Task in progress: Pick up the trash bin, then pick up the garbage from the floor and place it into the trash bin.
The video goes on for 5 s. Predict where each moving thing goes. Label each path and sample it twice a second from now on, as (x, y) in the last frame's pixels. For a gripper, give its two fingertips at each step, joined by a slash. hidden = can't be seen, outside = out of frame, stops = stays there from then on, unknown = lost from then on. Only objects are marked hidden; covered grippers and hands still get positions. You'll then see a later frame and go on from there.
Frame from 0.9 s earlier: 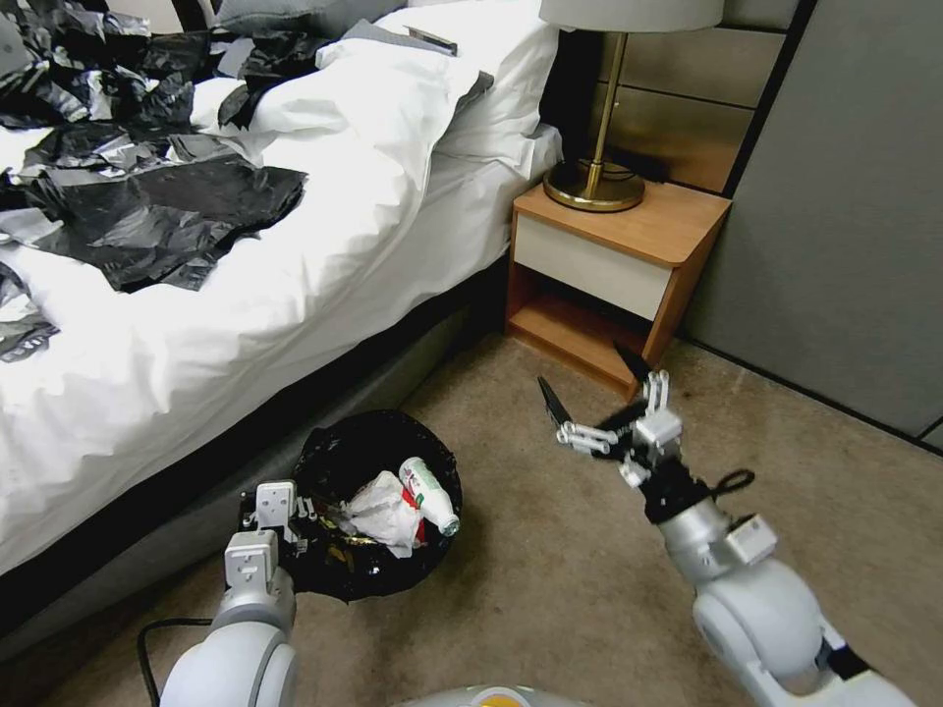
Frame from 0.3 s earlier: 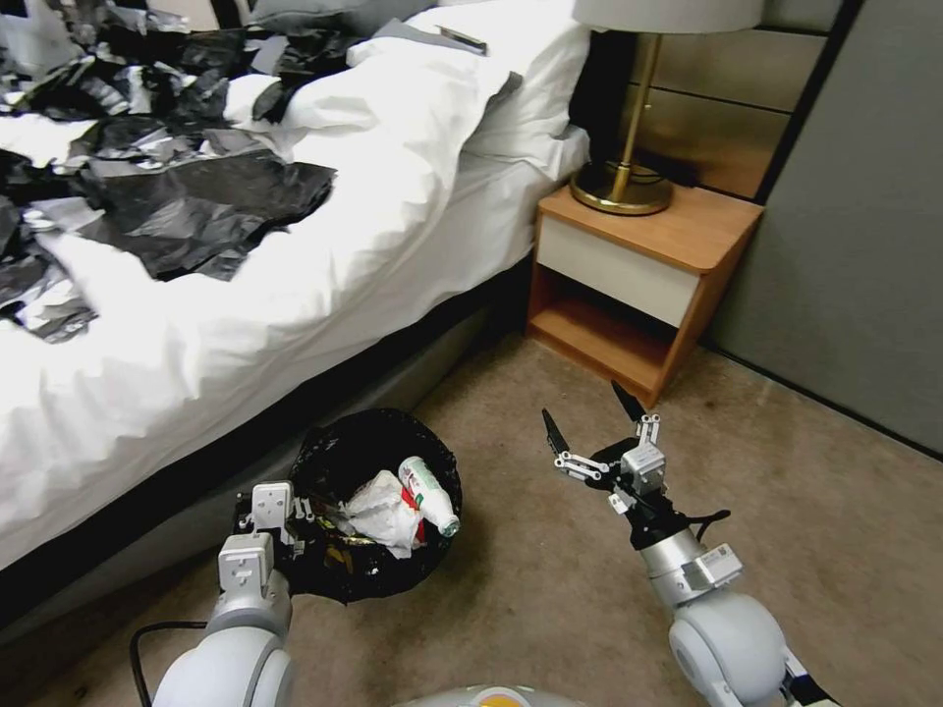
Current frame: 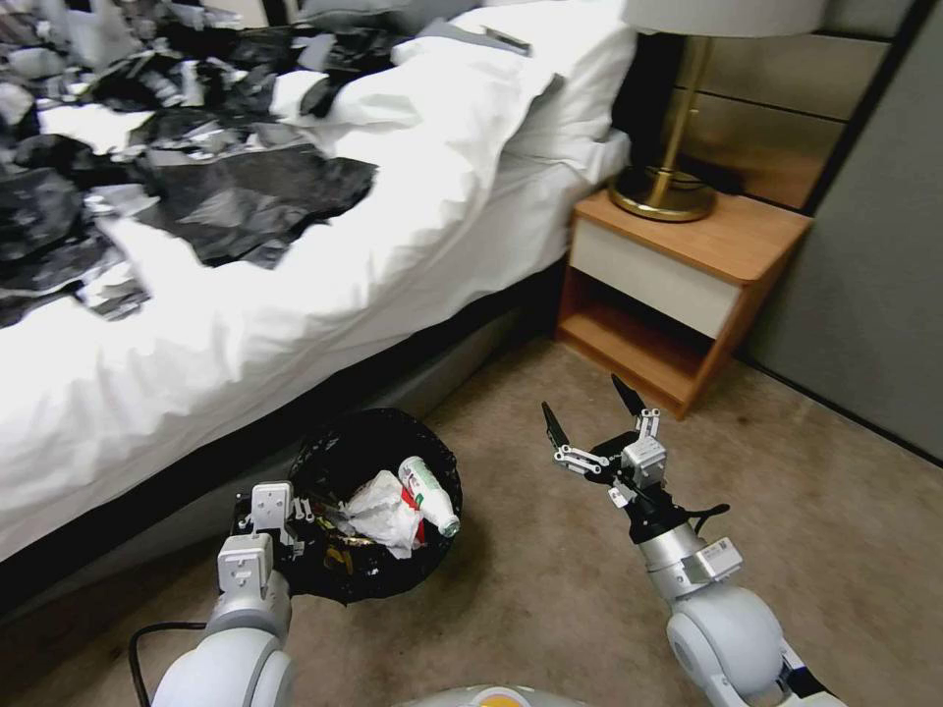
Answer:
robot's left gripper: (294, 478)/(295, 478) (295, 480)/(296, 480) (296, 484)/(297, 484) (296, 483)/(297, 483) (297, 483)/(298, 483) (295, 482)/(296, 482) (293, 478)/(294, 478) (294, 474)/(295, 474) (295, 471)/(296, 471) (295, 469)/(296, 469) (313, 477)/(314, 477)
robot's right gripper: (612, 378)/(545, 406) (612, 371)/(545, 397) (605, 369)/(539, 395) (598, 364)/(531, 391) (596, 365)/(529, 392) (592, 365)/(525, 392) stops

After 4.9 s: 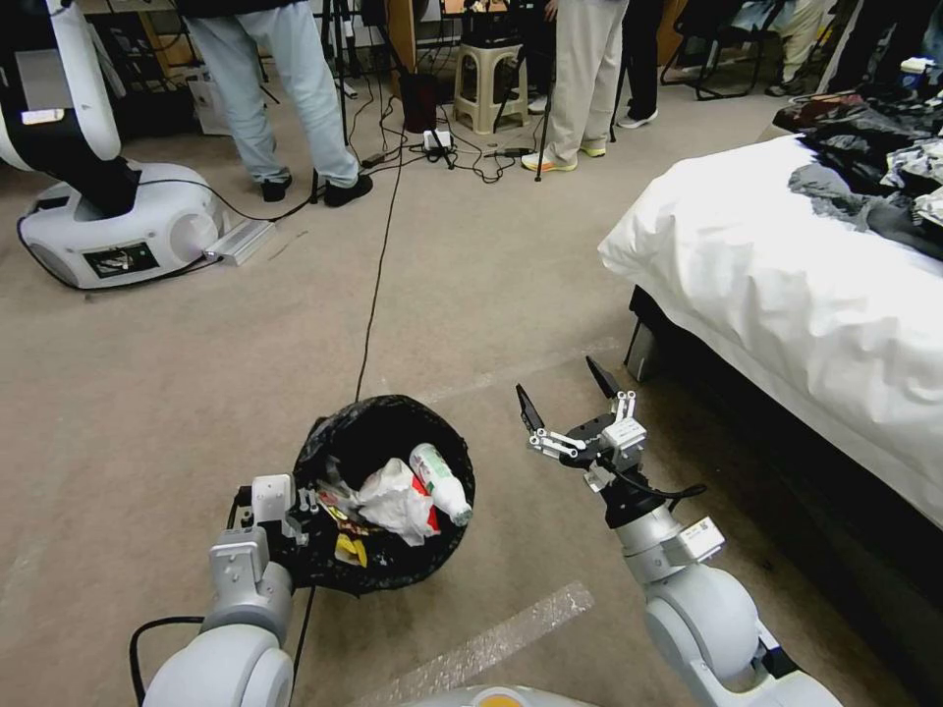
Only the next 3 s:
trash bin with black liner: (383, 495) (424, 520) (437, 529) (426, 529) (416, 530) stops
robot's left gripper: (302, 469)/(303, 469) (346, 496)/(347, 496) (362, 506)/(363, 505) (353, 485)/(378, 480) (332, 475)/(389, 462) (301, 455)/(369, 446) (265, 442)/(343, 441)
robot's right gripper: (587, 361)/(520, 389) (591, 360)/(523, 387) (601, 358)/(532, 387) (593, 368)/(525, 399) (589, 374)/(523, 405) (597, 368)/(528, 396) (612, 375)/(540, 390)

